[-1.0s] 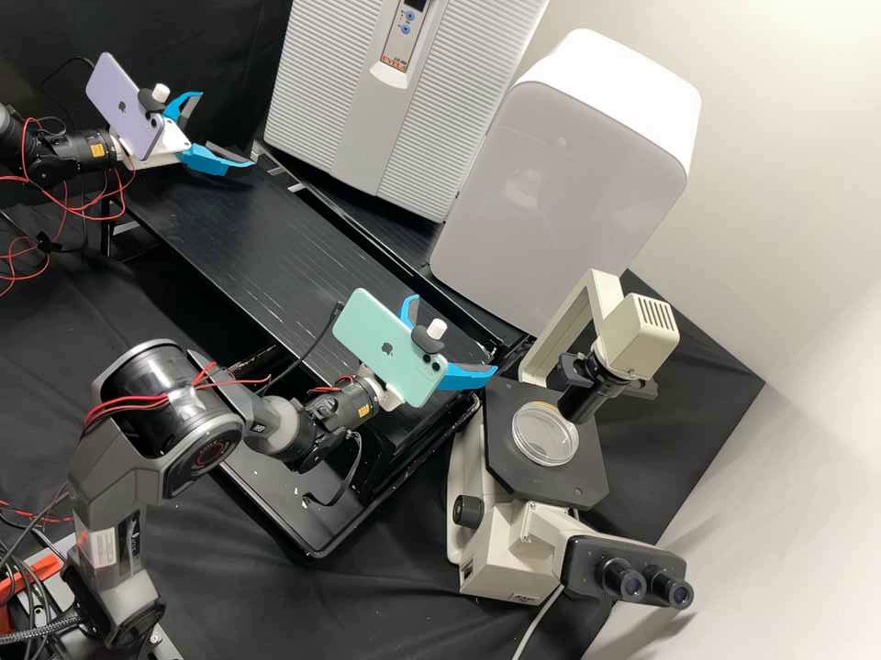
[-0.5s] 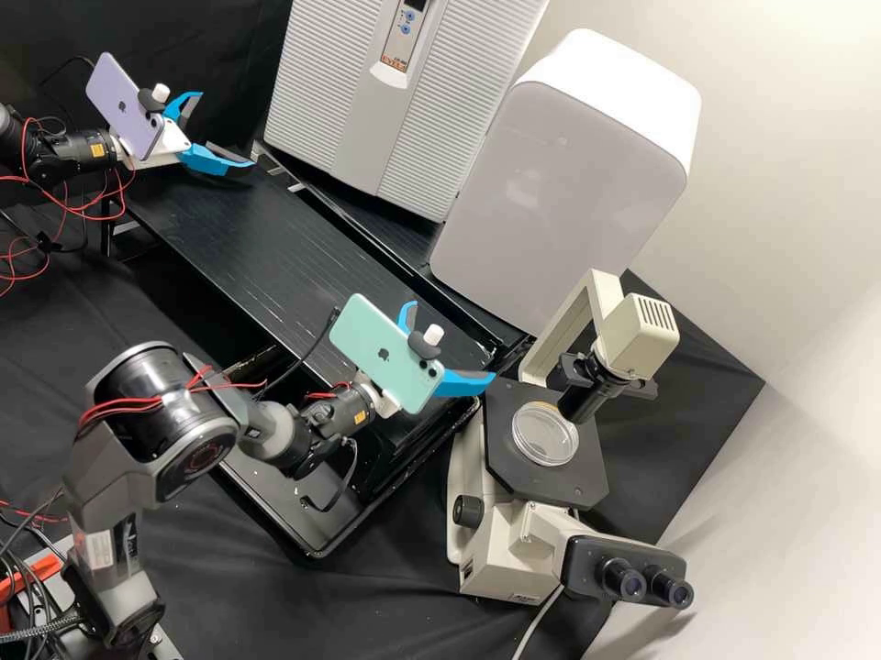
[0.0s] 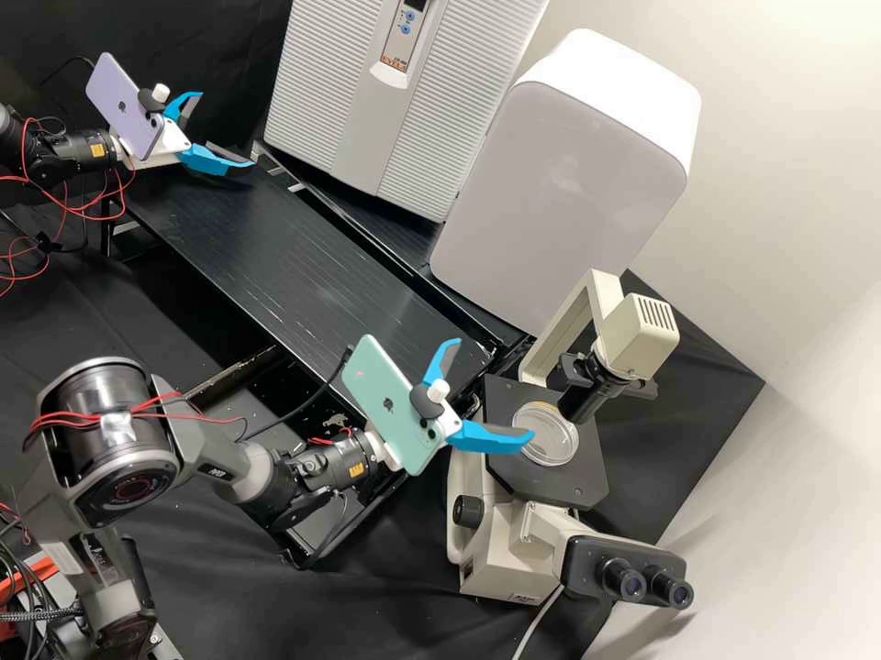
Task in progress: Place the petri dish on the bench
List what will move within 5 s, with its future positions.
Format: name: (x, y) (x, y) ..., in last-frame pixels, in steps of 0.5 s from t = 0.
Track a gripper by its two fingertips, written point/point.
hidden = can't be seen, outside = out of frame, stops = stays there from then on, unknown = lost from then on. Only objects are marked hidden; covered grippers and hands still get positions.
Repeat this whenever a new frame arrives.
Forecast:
right gripper: (460, 340)/(534, 433) (486, 370)/(556, 461) (508, 387)/(574, 482) (510, 388)/(575, 483) (517, 391)/(584, 486) (522, 394)/(590, 486) (521, 388)/(587, 479) (520, 384)/(586, 474) (524, 384)/(583, 461) (529, 385)/(578, 451) (524, 385)/(573, 450)

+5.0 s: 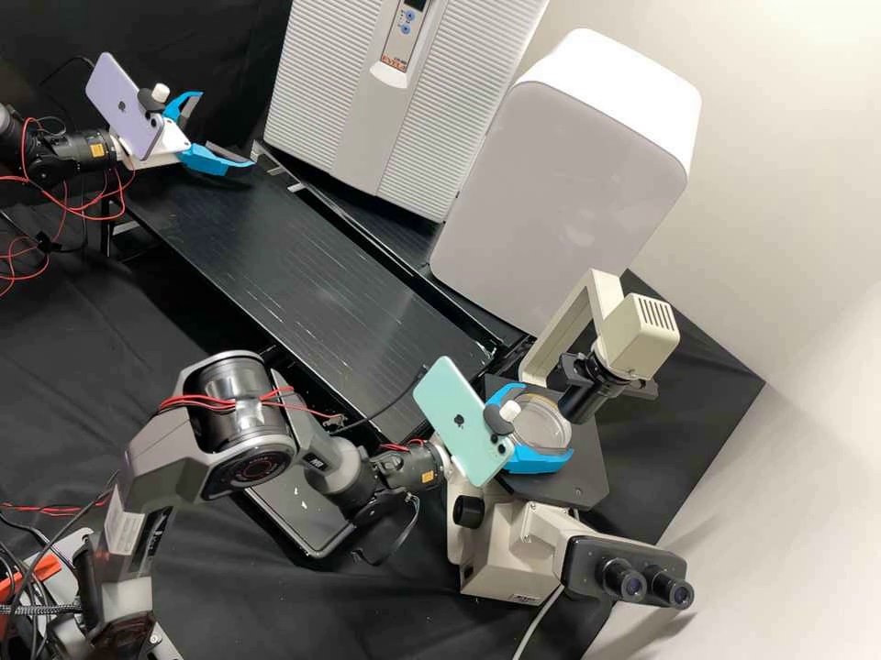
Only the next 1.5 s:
clear petri dish: (538, 425) (460, 359) (435, 355) (410, 351)
right gripper: (524, 385)/(573, 450) (443, 320)/(500, 377) (416, 318)/(474, 370) (388, 316)/(448, 364)

